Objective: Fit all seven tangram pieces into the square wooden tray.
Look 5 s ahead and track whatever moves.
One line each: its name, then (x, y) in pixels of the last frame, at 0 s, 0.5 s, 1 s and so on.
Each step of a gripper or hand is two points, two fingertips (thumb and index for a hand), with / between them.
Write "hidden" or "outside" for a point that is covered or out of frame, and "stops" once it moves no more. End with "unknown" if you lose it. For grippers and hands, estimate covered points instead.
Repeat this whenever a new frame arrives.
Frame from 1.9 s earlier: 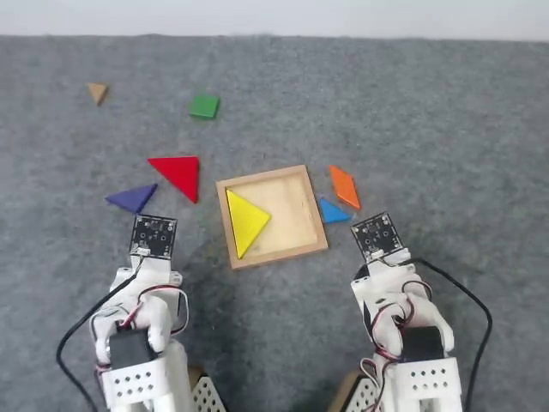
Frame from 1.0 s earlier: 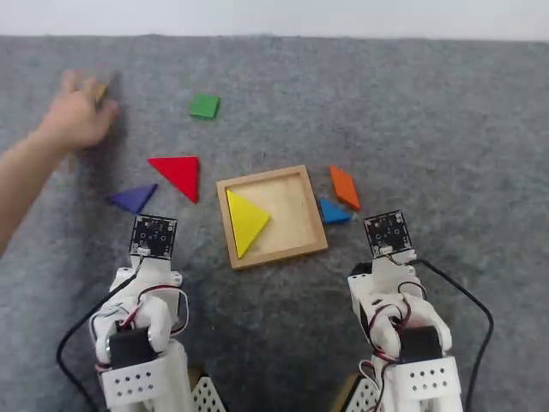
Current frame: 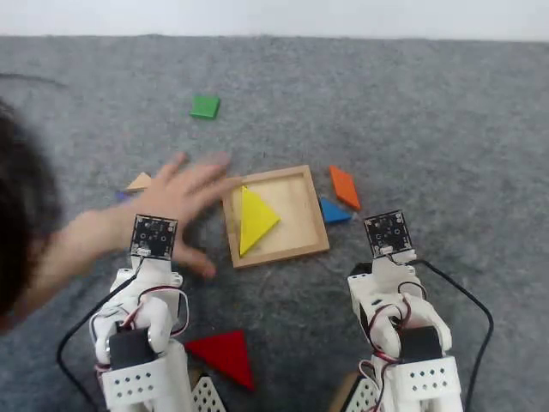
large red triangle: (226, 354) (227, 354) (234, 354) (217, 275) (193, 201) (188, 208) stops
green square: (204, 106) (204, 106) (204, 106) (204, 106) (204, 106) hidden (203, 179) stops
left gripper: (155, 280)/(162, 280) (153, 281)/(160, 281) (154, 282)/(161, 282) (155, 281)/(162, 281) (155, 281)/(162, 281) (155, 281)/(162, 281) (155, 281)/(162, 281) (155, 281)/(162, 281) (152, 276)/(159, 277) (148, 271)/(154, 273) (151, 251)/(158, 253)
human hand: (211, 272)/(238, 181) (216, 309)/(246, 275) (211, 348)/(258, 335) (200, 278)/(227, 259) (202, 176)/(204, 147) (147, 190)/(151, 152) (33, 270)/(43, 227) outside outside outside outside

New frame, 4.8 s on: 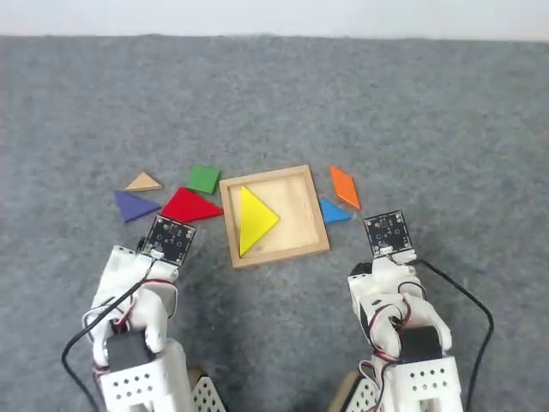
left gripper: (145, 268)/(152, 270) (160, 225)/(168, 228) (173, 199)/(182, 202) (150, 214)/(159, 215) (139, 227)/(148, 228) (137, 239)/(146, 239) (138, 243)/(146, 243) (138, 246)/(147, 247) (138, 249)/(147, 249) (138, 248)/(147, 249) (140, 238)/(155, 238)
right gripper: (374, 276)/(367, 278) (374, 276)/(367, 278) (374, 276)/(367, 278) (368, 266)/(360, 269) (339, 247)/(332, 251) (296, 222)/(290, 227) (285, 226)/(279, 231) (273, 229)/(269, 235) (304, 205)/(292, 204) (318, 201)/(301, 207) (318, 199)/(302, 206)

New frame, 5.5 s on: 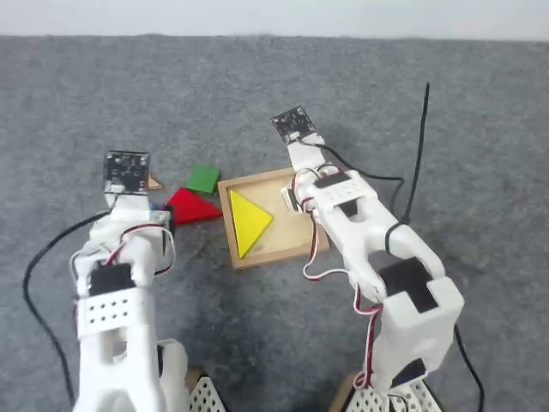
large red triangle: (184, 210) (183, 212) (183, 213) (183, 213) (183, 212) (182, 204) (180, 196) (178, 190) stops
purple triangle: (134, 205) hidden hidden hidden hidden hidden (129, 201) (128, 197) (128, 195) hidden hidden
large yellow triangle: (248, 221) (241, 230) stops
square wooden tray: (273, 217) (267, 224) stops
left gripper: (142, 225)/(166, 225) (151, 221)/(175, 210) (150, 216)/(175, 197) (159, 198)/(184, 210) (170, 191)/(180, 227) (172, 182)/(177, 222) (172, 174)/(177, 213) (172, 170)/(177, 207) (173, 168)/(178, 205) stops

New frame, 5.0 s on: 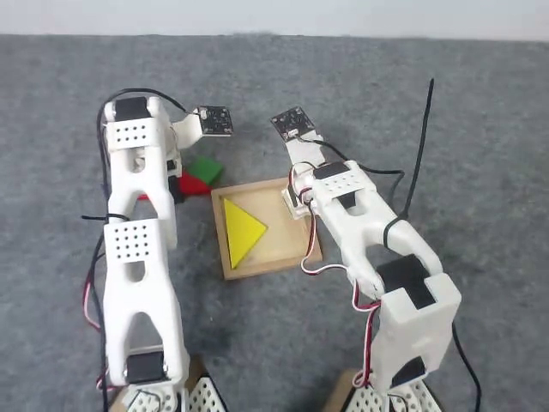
large red triangle: (177, 186) (176, 185) (179, 194) (183, 203) (186, 207) (198, 209) (205, 207) (219, 206) (246, 206) (273, 206) (276, 215)
large yellow triangle: (241, 231) (241, 231) (243, 238) (245, 245) (245, 246) (241, 245) (237, 246) stops
square wooden tray: (266, 227) (266, 227) (268, 234) (269, 241) (269, 241) (268, 239) (263, 244) stops
left gripper: (173, 167)/(179, 203) (172, 167)/(178, 201) (173, 177)/(187, 211) (174, 188)/(196, 221) (166, 203)/(208, 205) (172, 221)/(218, 195) (178, 220)/(223, 193) (192, 220)/(235, 191) (219, 222)/(259, 189) (247, 224)/(283, 187) (254, 234)/(287, 194)
right gripper: (311, 198)/(301, 203) (311, 198)/(301, 203) (313, 204)/(302, 209) (314, 209)/(304, 214) (314, 209)/(304, 214) (313, 209)/(303, 211) (311, 213)/(301, 212) (316, 217)/(306, 215) (332, 221)/(322, 219) (348, 225)/(338, 223) (350, 227)/(340, 226)

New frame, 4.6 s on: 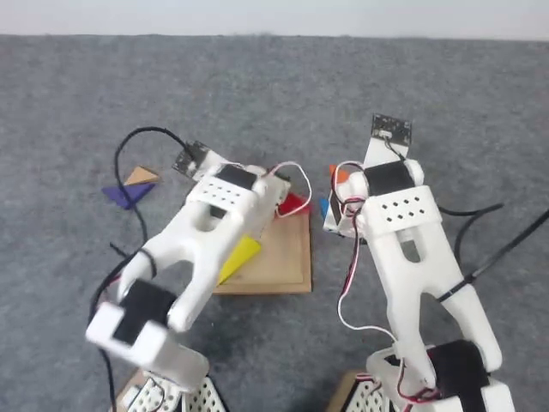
large red triangle: (279, 206) (277, 216) (278, 217) (276, 218) (273, 217) (270, 218) (266, 224) stops
left gripper: (252, 224)/(287, 186) (254, 235)/(288, 193) (249, 238)/(287, 192) (228, 232)/(277, 196) (174, 230)/(225, 203) (118, 241)/(151, 222) (118, 246)/(138, 237) (118, 249)/(129, 246) stops
right gripper: (352, 226)/(341, 224) (350, 227)/(340, 226) (350, 227)/(340, 226) (350, 227)/(340, 226) (334, 221)/(324, 220) (299, 211)/(290, 211) (276, 208)/(267, 210) (269, 216)/(261, 219) (273, 259)/(267, 265) (270, 254)/(264, 260) (286, 246)/(280, 252)

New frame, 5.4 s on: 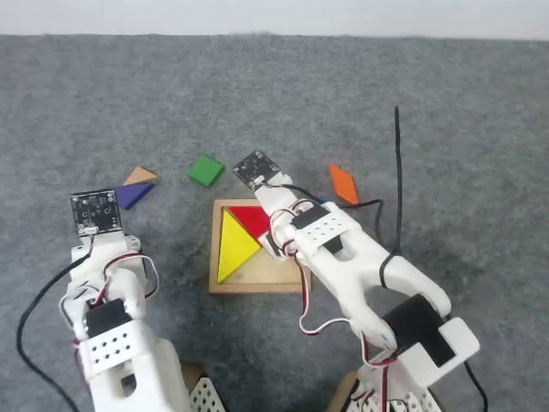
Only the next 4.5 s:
left gripper: (118, 249)/(128, 246) (118, 249)/(128, 246) (118, 249)/(128, 246) (118, 249)/(128, 246) (107, 238)/(125, 229) (102, 225)/(127, 209) (111, 219)/(143, 201) (113, 223)/(147, 202) (110, 224)/(140, 202) (113, 216)/(136, 197)
right gripper: (281, 237)/(275, 243) (270, 238)/(264, 244) (264, 243)/(258, 249) (267, 245)/(261, 251) (282, 247)/(275, 253) (291, 248)/(284, 253) stops

